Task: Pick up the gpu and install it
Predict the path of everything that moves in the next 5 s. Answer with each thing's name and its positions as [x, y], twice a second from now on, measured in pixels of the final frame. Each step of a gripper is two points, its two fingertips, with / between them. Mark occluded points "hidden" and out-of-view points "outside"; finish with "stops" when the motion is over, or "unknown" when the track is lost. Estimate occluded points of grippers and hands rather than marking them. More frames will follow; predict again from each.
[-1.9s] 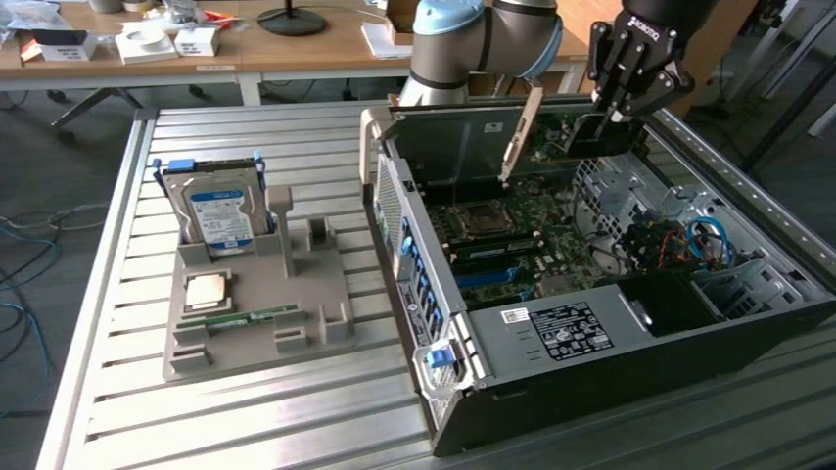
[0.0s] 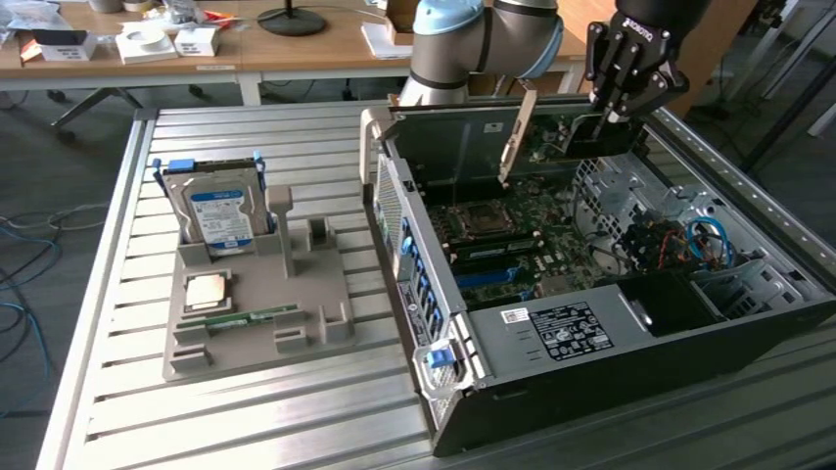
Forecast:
green and black graphics card: [570, 133] [570, 133] [570, 133] [568, 133] [562, 132] [560, 133] [559, 133] [558, 133] [558, 134] [557, 138] [555, 143]
gripper: [594, 124]/[601, 132] [594, 124]/[601, 132] [594, 124]/[601, 132] [592, 124]/[600, 133] [586, 125]/[593, 133] [583, 125]/[590, 134] [583, 125]/[590, 134] [582, 125]/[589, 134] [583, 126]/[590, 134] [582, 130]/[589, 139] [580, 135]/[587, 144]

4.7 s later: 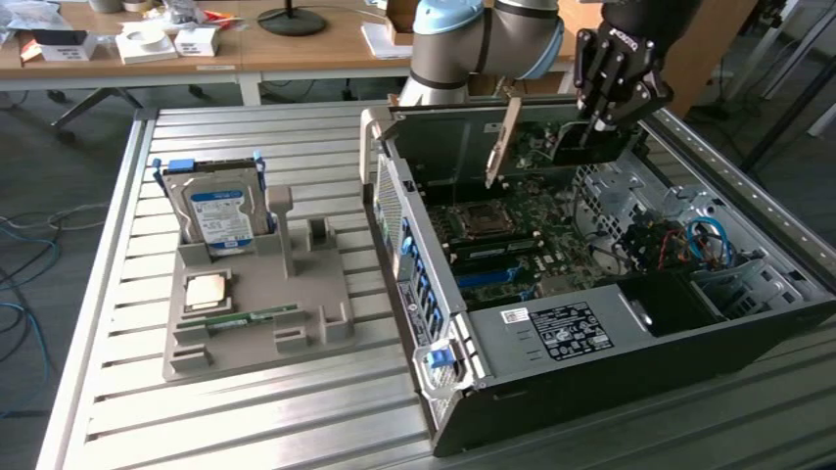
green and black graphics card: [556, 140] [554, 145] [551, 149] [550, 152] [548, 153] [544, 155] [541, 155] [539, 158] [536, 162] [532, 167] [530, 172]
gripper: [582, 132]/[589, 141] [579, 137]/[586, 146] [576, 142]/[583, 151] [575, 145]/[582, 154] [575, 145]/[582, 155] [571, 146]/[577, 155] [565, 147]/[571, 156] [564, 148]/[570, 157] [561, 153]/[567, 162] [557, 159]/[563, 168] [554, 164]/[560, 173]

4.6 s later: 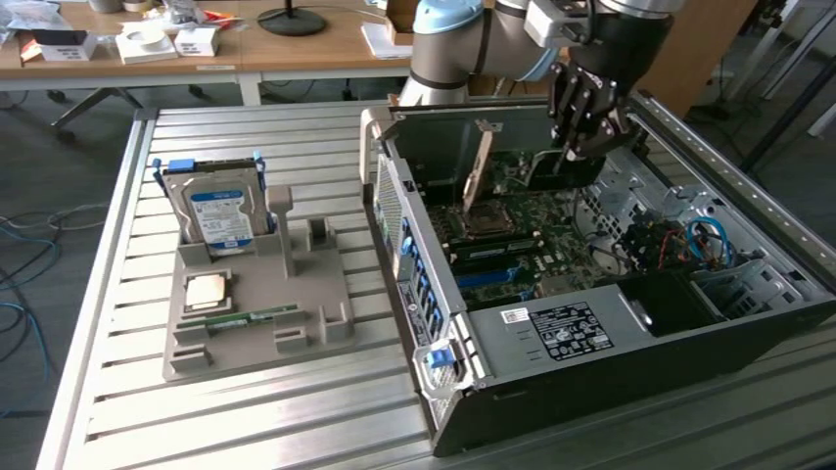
green and black graphics card: [532, 168] [529, 173] [526, 178] [524, 183] [521, 187] [519, 192] [517, 196] [518, 199] [518, 202] stops
gripper: [556, 160]/[562, 169] [553, 165]/[560, 174] [551, 170]/[557, 179] [549, 175]/[555, 184] [547, 180]/[552, 189] [545, 184]/[550, 194] [543, 188]/[548, 198] [542, 191]/[547, 200] [543, 194]/[549, 203] [547, 199]/[553, 208] [548, 201]/[554, 210]

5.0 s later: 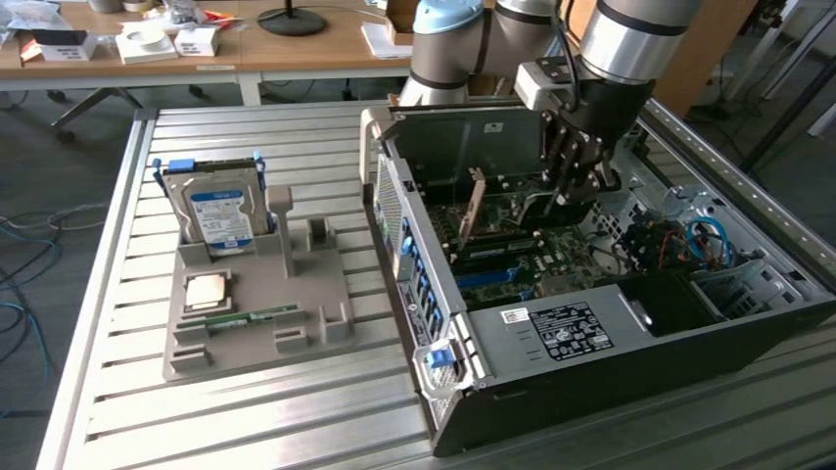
green and black graphics card: [521, 208] [520, 211] [519, 214] [518, 217] [515, 219] [511, 220] [507, 222] [508, 224] [507, 228] stops
gripper: [548, 201]/[554, 210] [547, 203]/[553, 212] [545, 207]/[551, 217] [544, 211]/[550, 221] [544, 212]/[549, 221] [536, 213]/[541, 222] [535, 215]/[540, 225] [537, 217]/[542, 227] [536, 220]/[541, 230] [533, 225]/[538, 235] [533, 226]/[538, 236]

